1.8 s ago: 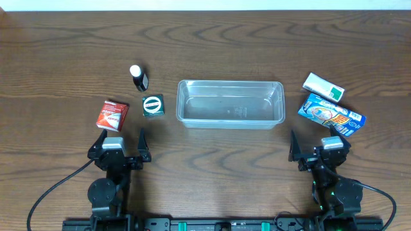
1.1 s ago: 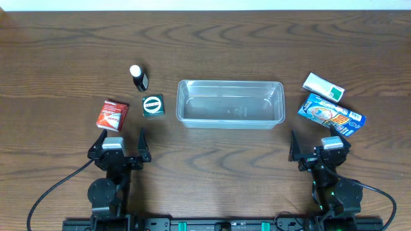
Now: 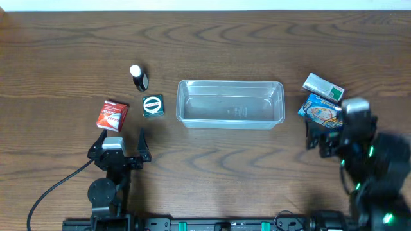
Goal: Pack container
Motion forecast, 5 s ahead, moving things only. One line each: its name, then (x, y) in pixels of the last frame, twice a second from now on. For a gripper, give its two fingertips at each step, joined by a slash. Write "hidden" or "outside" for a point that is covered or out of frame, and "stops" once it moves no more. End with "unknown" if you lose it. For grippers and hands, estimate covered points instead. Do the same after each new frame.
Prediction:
blue box: (332, 115) (332, 115) (332, 115) (332, 115) (329, 115) (322, 106) (309, 89) (282, 92) (255, 94) (247, 97) (247, 100)
robot's right gripper: (307, 113)/(347, 106) (308, 96)/(345, 89) (321, 100)/(355, 103) (318, 102)/(347, 104) (330, 107)/(333, 107) (332, 110)/(332, 110) (287, 79)/(287, 79) (248, 91)/(248, 91) (244, 92)/(244, 92) (240, 94)/(240, 94) (242, 96)/(242, 96)

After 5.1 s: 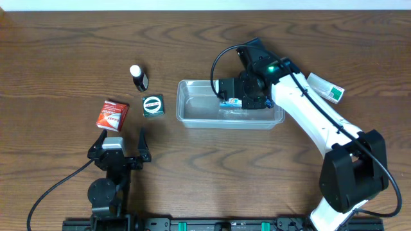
robot's right gripper: (243, 95)/(243, 95) (246, 102)/(246, 87) (249, 107)/(248, 96) (246, 113)/(246, 95) (231, 117)/(238, 82) (282, 60)/(316, 51) (330, 54)/(362, 66) (315, 63)/(345, 65) (311, 80)/(337, 67) (310, 88)/(333, 74) (317, 90)/(333, 80)

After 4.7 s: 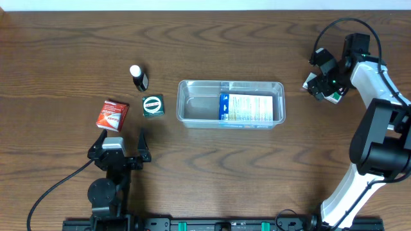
white and green box: (322, 88) (323, 88) (324, 88) (324, 87) (321, 77) (292, 57) (256, 81) (256, 85) (254, 95) (252, 99) (253, 99)
robot's right gripper: (311, 91)/(332, 77) (316, 90)/(332, 81) (315, 89)/(332, 79) (318, 88)/(324, 85) (323, 77)/(329, 74) (277, 58)/(283, 53) (257, 84)/(259, 78) (254, 92)/(256, 86) (247, 104)/(248, 99) (247, 107)/(248, 102) (250, 103)/(250, 98)

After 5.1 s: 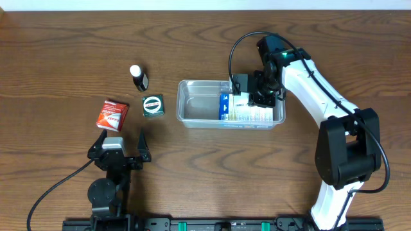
robot's right gripper: (251, 103)/(251, 97) (251, 105)/(251, 96) (251, 107)/(251, 94) (250, 107)/(251, 94) (244, 99)/(244, 99) (244, 110)/(244, 110) (243, 111)/(243, 111) (241, 114)/(241, 114) (239, 110)/(239, 110) (242, 109)/(242, 109) (240, 103)/(239, 80)

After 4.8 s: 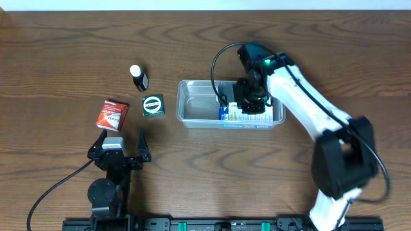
red box: (112, 116) (112, 116) (112, 116) (112, 116) (112, 116) (112, 116) (112, 116) (112, 116) (112, 116) (120, 107) (130, 97)
robot's left gripper: (107, 131)/(141, 130) (107, 131)/(141, 130) (103, 132)/(138, 129) (86, 133)/(126, 129) (96, 122)/(131, 122) (100, 113)/(132, 116) (88, 110)/(119, 113) (97, 116)/(125, 119) (99, 118)/(127, 122) (106, 119)/(120, 120) (104, 117)/(119, 117)
robot's right gripper: (239, 106)/(239, 104) (260, 78)/(276, 44) (326, 57)/(363, 51) (331, 59)/(367, 58) stops

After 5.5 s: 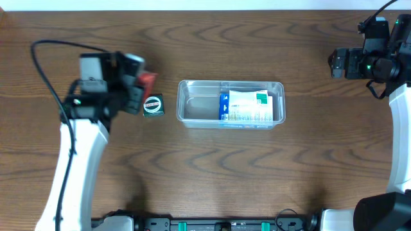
red box: (139, 87) (215, 84) (258, 96) (264, 105) (262, 106) (260, 107) (259, 107) (259, 108) (258, 109) stops
robot's left gripper: (128, 85)/(144, 92) (210, 71)/(220, 86) (256, 93)/(259, 109) (257, 96)/(258, 112) (253, 100)/(255, 115) (254, 96)/(256, 116) (257, 92)/(259, 112) (258, 94)/(258, 94) (257, 95)/(257, 96) (256, 102)/(256, 102) (258, 102)/(258, 102)

